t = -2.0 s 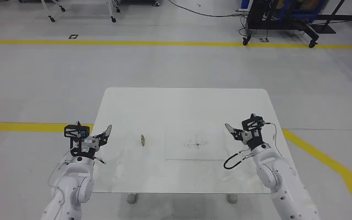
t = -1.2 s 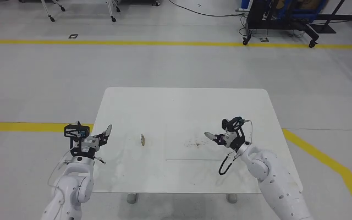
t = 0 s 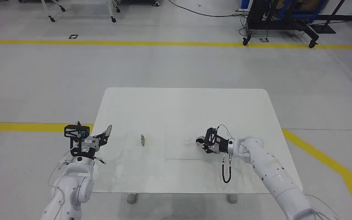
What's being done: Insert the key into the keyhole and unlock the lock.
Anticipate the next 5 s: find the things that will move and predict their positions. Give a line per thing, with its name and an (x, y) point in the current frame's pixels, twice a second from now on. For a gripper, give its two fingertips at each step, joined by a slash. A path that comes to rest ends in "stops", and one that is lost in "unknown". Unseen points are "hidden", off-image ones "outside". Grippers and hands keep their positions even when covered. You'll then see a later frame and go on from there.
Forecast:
small silver key: (197, 145) (199, 142) (202, 129) (200, 128) (189, 125) (183, 128) (172, 131) (171, 132) (171, 132) (171, 131) (172, 136)
robot's left gripper: (81, 122)/(116, 127) (81, 122)/(116, 127) (81, 122)/(116, 127) (95, 119)/(128, 126) (151, 122)/(158, 121) (153, 120)/(143, 118) (168, 128)/(166, 132) (172, 131)/(172, 133) stops
robot's right gripper: (196, 143)/(196, 142) (196, 140)/(196, 139) (206, 122)/(206, 122) (204, 125)/(204, 125) (192, 121)/(192, 120) (187, 120)/(187, 120) (173, 126)/(173, 126) (171, 129)/(171, 129) (174, 127)/(174, 127) (175, 128)/(174, 127) (180, 132)/(176, 128)

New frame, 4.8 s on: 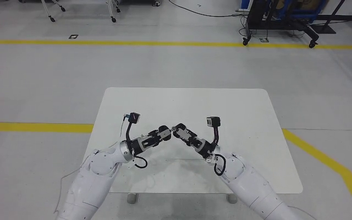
small silver key: (171, 130) (174, 143) (177, 153) (179, 155) (186, 148) (190, 142) stops
robot's left gripper: (171, 131)/(171, 131) (171, 138)/(172, 138) (178, 153)/(178, 154) (179, 156)/(179, 157) (176, 148)/(179, 156) (165, 135)/(172, 155) (128, 140)/(150, 155) (132, 141)/(148, 147) (138, 136)/(152, 142) (146, 139)/(147, 139) (149, 142)/(150, 142)
robot's right gripper: (179, 131)/(176, 128) (181, 144)/(184, 130) (182, 161)/(184, 146) (180, 155)/(180, 152) (184, 149)/(184, 149) (191, 142)/(191, 142) stops

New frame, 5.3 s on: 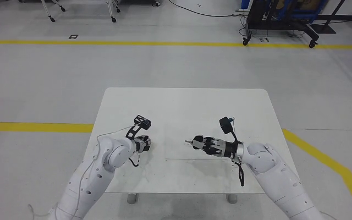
small silver key: (190, 142) (190, 142) (190, 142) (190, 142) (190, 142) (188, 128) (184, 126) (179, 129) (178, 132) (180, 129) (182, 129)
brass padlock: (145, 141) (145, 141) (145, 141) (148, 146) (160, 142) (170, 137) (174, 136) (172, 136) (167, 132) (165, 126) (166, 120)
robot's left gripper: (150, 142)/(151, 142) (150, 141)/(152, 143) (150, 142)/(150, 142) (152, 147)/(152, 147) (160, 140)/(160, 140) (170, 131)/(170, 131) (173, 131)/(173, 131) (176, 134)/(176, 134) (170, 126)/(170, 126) (168, 119)/(168, 119) (168, 114)/(168, 114)
robot's right gripper: (191, 142)/(191, 142) (191, 142)/(191, 142) (191, 142)/(191, 142) (191, 142)/(191, 142) (191, 142)/(191, 142) (187, 126)/(187, 126) (185, 127)/(185, 127) (180, 127)/(180, 127) (179, 131)/(179, 131) (182, 129)/(182, 129) (183, 129)/(184, 129)

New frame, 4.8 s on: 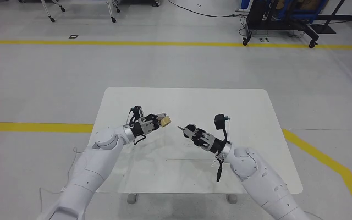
small silver key: (182, 129) (181, 130) (179, 130) (179, 129) (179, 128) (179, 127) (179, 125) (177, 122) (174, 121) (177, 124) (179, 125)
brass padlock: (164, 120) (169, 120) (173, 121) (173, 120) (173, 119) (173, 118) (174, 118) (174, 117) (171, 115) (174, 117) (175, 119)
robot's left gripper: (168, 115)/(168, 115) (172, 115)/(172, 115) (176, 116)/(176, 116) (176, 116)/(176, 116) (176, 115)/(176, 114) (176, 113)/(176, 112) (177, 113)/(177, 113) (175, 111)/(175, 111) (173, 109)/(173, 109) (177, 112)/(177, 112) (179, 114)/(179, 114)
robot's right gripper: (183, 129)/(184, 129) (181, 127)/(182, 127) (180, 129)/(180, 129) (182, 127)/(182, 127) (181, 126)/(181, 126) (180, 125)/(180, 125) (179, 124)/(179, 124) (179, 121)/(181, 125) (183, 123)/(179, 134) (178, 124)/(176, 128) (180, 123)/(180, 123)

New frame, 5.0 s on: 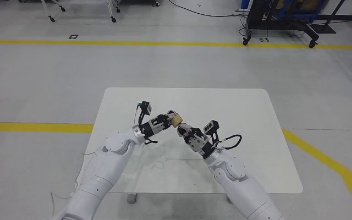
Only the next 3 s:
small silver key: (179, 125) (179, 127) (179, 129) (188, 141) (188, 145) stops
brass padlock: (175, 119) (174, 120) (174, 121) (183, 136) (184, 140) stops
robot's left gripper: (179, 114)/(179, 114) (179, 114)/(179, 114) (177, 112)/(177, 112) (185, 129)/(185, 129) (185, 137)/(186, 137) (180, 133)/(189, 132) (165, 108)/(175, 111)
robot's right gripper: (180, 123)/(180, 123) (181, 124)/(180, 124) (186, 120)/(176, 131) (229, 112)/(207, 122) (233, 114)/(209, 123) stops

